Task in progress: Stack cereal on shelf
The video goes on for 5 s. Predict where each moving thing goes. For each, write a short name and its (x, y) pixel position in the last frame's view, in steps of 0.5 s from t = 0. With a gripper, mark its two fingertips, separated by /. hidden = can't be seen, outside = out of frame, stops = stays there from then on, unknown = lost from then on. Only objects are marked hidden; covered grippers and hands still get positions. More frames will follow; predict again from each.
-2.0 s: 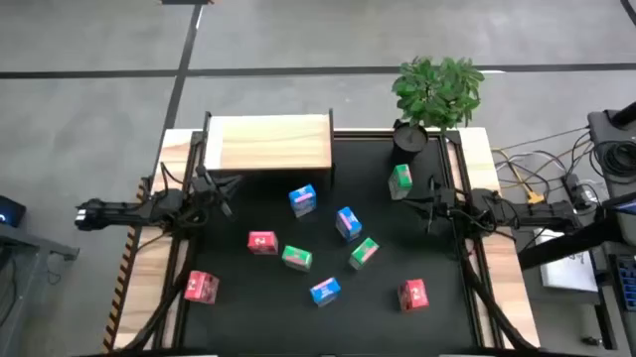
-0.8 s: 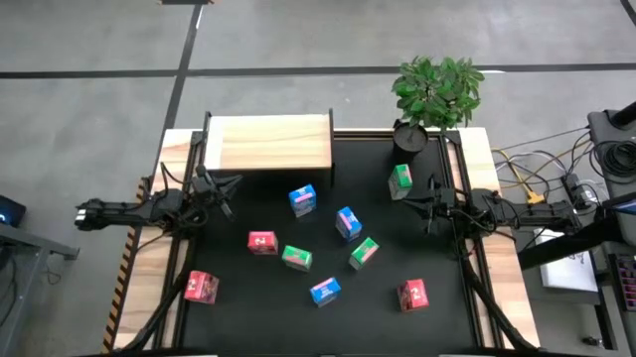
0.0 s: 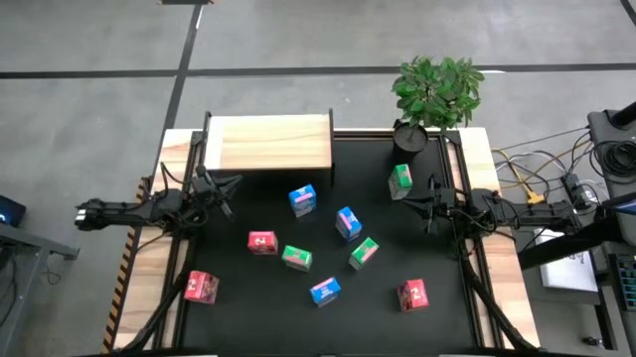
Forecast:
left gripper: (241, 177)/(242, 178) (241, 177)/(242, 178) (241, 177)/(242, 178) (241, 177)/(242, 178) (239, 176)/(240, 178) (233, 175)/(234, 178) (221, 169)/(223, 172) (236, 165)/(238, 168) (257, 179)/(257, 182) stops
right gripper: (402, 199)/(402, 202) (402, 199)/(402, 202) (402, 199)/(402, 202) (403, 198)/(403, 201) (406, 192)/(406, 196) (411, 185)/(411, 188) (418, 178)/(417, 180) (393, 174)/(393, 177) (344, 182)/(344, 185) (322, 181)/(322, 187) (303, 182)/(307, 201)

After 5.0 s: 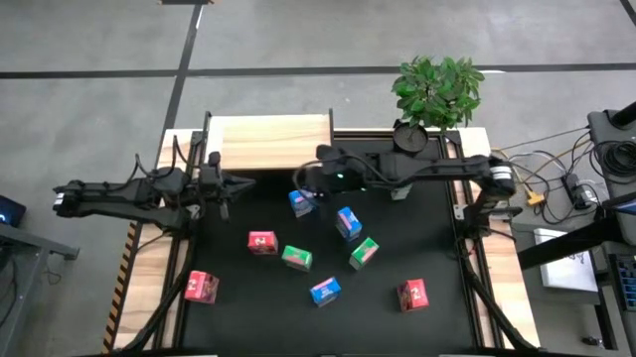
blue cereal box: (303, 200) (303, 200) (303, 200) (303, 200) (303, 200) (301, 202) (297, 195) (282, 165) (280, 122) (284, 130) (283, 130)
left gripper: (255, 180)/(255, 183) (255, 180)/(255, 183) (254, 179)/(254, 182) (254, 179)/(254, 182) (254, 179)/(254, 182) (253, 179)/(253, 182) (244, 175)/(244, 178) (236, 173)/(236, 176) stops
right gripper: (303, 182)/(307, 201) (301, 186)/(308, 206) (299, 189)/(308, 211) (299, 190)/(308, 211) (301, 194)/(307, 209) (300, 195)/(306, 208) (297, 186)/(303, 201) (286, 155)/(288, 171) (287, 114)/(282, 130) (289, 122)/(285, 138) (289, 120)/(284, 139)

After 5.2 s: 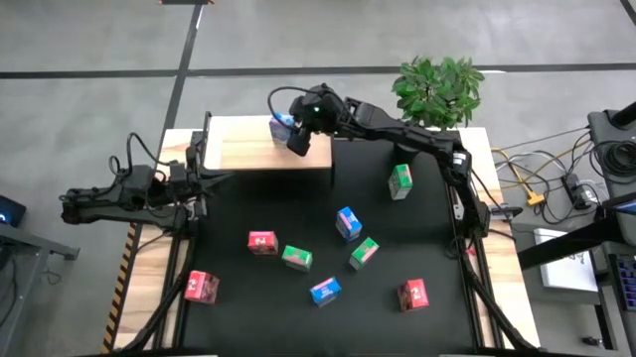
blue cereal box: (283, 130) (283, 129) (281, 128) (275, 125) (270, 123) (269, 123) (269, 123) (269, 123) (269, 123) hidden hidden
left gripper: (234, 174)/(234, 177) (234, 174)/(234, 177) (234, 174)/(234, 177) (234, 174)/(234, 177) (234, 174)/(234, 177) (236, 175)/(236, 178) (245, 164)/(246, 167) (256, 149)/(257, 153) (266, 135)/(269, 139) (262, 127)/(268, 134) (253, 121)/(263, 131)
right gripper: (289, 119)/(284, 140) (293, 118)/(287, 141) (291, 123)/(286, 142) (283, 123)/(279, 135) (280, 122)/(277, 131) (281, 140)/(280, 146) (300, 156)/(299, 160) (322, 169)/(322, 174) (345, 183)/(345, 187) (350, 185)/(350, 189) (350, 185)/(350, 189)

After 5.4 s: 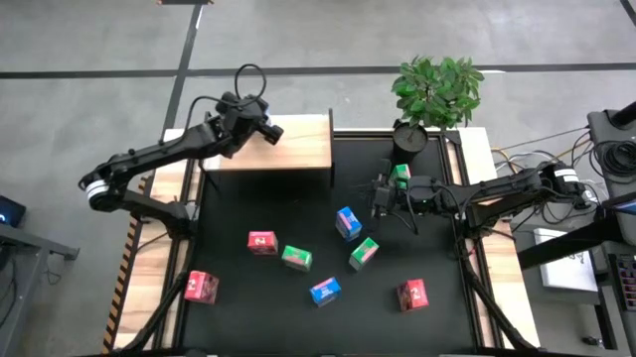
left gripper: (246, 116)/(259, 129) (236, 113)/(246, 128) (231, 113)/(241, 128) (226, 112)/(236, 129) (221, 111)/(237, 132) (240, 185)/(240, 206) (253, 221)/(245, 244) (260, 227)/(251, 252) (265, 231)/(257, 254) (265, 234)/(260, 253) (271, 214)/(268, 231)

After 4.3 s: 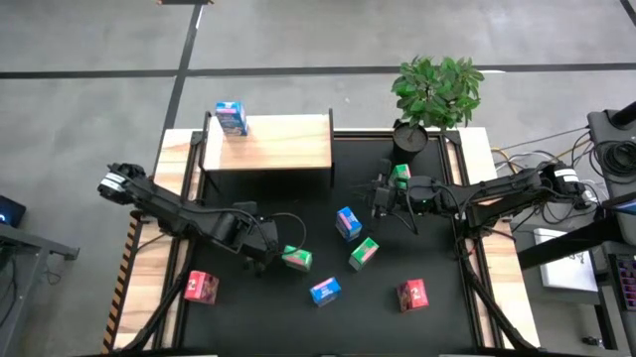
red cereal box: hidden hidden (282, 191) (278, 153) (275, 126) (272, 131) (272, 130) (272, 128) (271, 125) (272, 122) (272, 117)
left gripper: (265, 233)/(259, 254) (264, 235)/(260, 252) (281, 181)/(278, 199) (274, 144)/(278, 160) (268, 117)/(277, 132) (266, 121)/(276, 137) (264, 116)/(277, 138) (266, 116)/(275, 136) (268, 117)/(273, 134) (270, 115)/(273, 132) (269, 111)/(272, 128)

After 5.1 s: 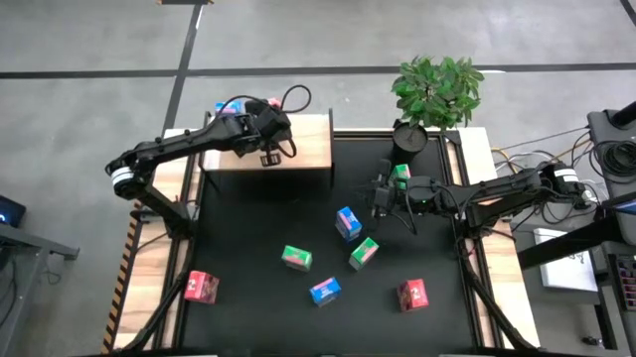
left gripper: (269, 110)/(272, 127) (269, 113)/(272, 130) (267, 113)/(274, 138) (267, 130)/(274, 142) (272, 132)/(276, 137) (273, 128)/(277, 133) (272, 128)/(276, 133) (270, 134)/(273, 138) (262, 150)/(265, 153) (255, 166)/(256, 169) (248, 178)/(249, 181)
right gripper: (350, 185)/(350, 189) (350, 185)/(350, 189) (350, 185)/(350, 189) (350, 185)/(350, 189) (350, 185)/(350, 189) (350, 185)/(350, 189) (350, 185)/(350, 189) (350, 185)/(350, 189) (348, 193)/(349, 197) (347, 200)/(348, 204) (346, 206)/(347, 210)

